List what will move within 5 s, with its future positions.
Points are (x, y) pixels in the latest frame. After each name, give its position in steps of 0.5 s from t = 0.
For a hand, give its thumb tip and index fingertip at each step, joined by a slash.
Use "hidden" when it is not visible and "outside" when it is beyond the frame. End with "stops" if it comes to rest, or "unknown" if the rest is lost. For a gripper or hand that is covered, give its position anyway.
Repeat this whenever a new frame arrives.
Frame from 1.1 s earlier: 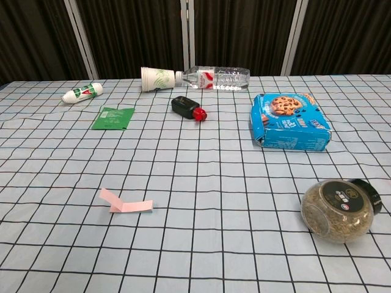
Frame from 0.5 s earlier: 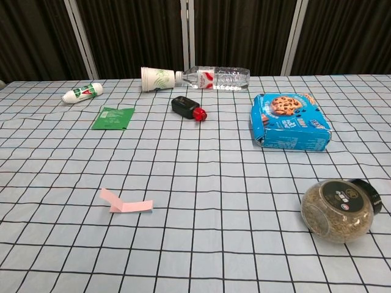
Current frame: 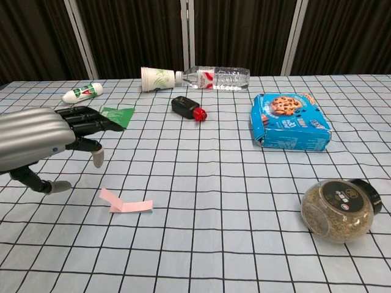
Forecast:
pink sticky note strip: (124, 203) (124, 203) (124, 203) (125, 201) (131, 176) (166, 108) (219, 66) (232, 64) (240, 60) (244, 56) (242, 54)
pink and blue sticky note pad: (131, 207) (131, 207) (131, 207) (130, 205) (135, 183) (170, 116) (224, 80) (230, 78) (240, 76) (246, 72) (245, 68)
left robot hand: (71, 185)/(98, 167) (92, 195)/(112, 187) (107, 198)/(116, 195) (110, 192)/(113, 192) (120, 161)/(122, 161) (156, 89)/(158, 87) (213, 50)/(215, 47) (227, 47)/(229, 43) (235, 45)/(236, 42) (239, 42)/(240, 39) (237, 38)/(237, 34)
right robot hand: outside outside outside outside outside outside (316, 114)/(292, 71) (269, 110)/(256, 78) (248, 97)/(246, 77) (248, 91)/(248, 74) (250, 87)/(251, 74)

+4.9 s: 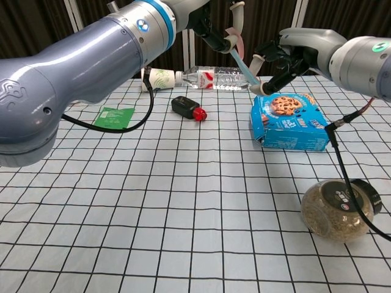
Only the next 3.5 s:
pink sticky note strip: (242, 54) (242, 53) (241, 53) (242, 52) (237, 45) (212, 37) (152, 97) (116, 141)
pink and blue sticky note pad: (245, 68) (245, 67) (247, 67) (247, 67) (258, 68) (282, 80) (307, 144) (327, 176)
left robot hand: (236, 38)/(237, 34) (237, 38)/(238, 34) (237, 39)/(237, 36) (237, 40)/(238, 36) (229, 35)/(230, 32) (204, 30)/(204, 26) (153, 82)/(166, 51) (79, 97)/(98, 31)
right robot hand: (250, 88)/(251, 74) (253, 84)/(252, 72) (255, 79)/(255, 70) (254, 79)/(255, 69) (265, 81)/(266, 69) (289, 89)/(290, 79) (319, 131)/(304, 92) (350, 135)/(322, 69)

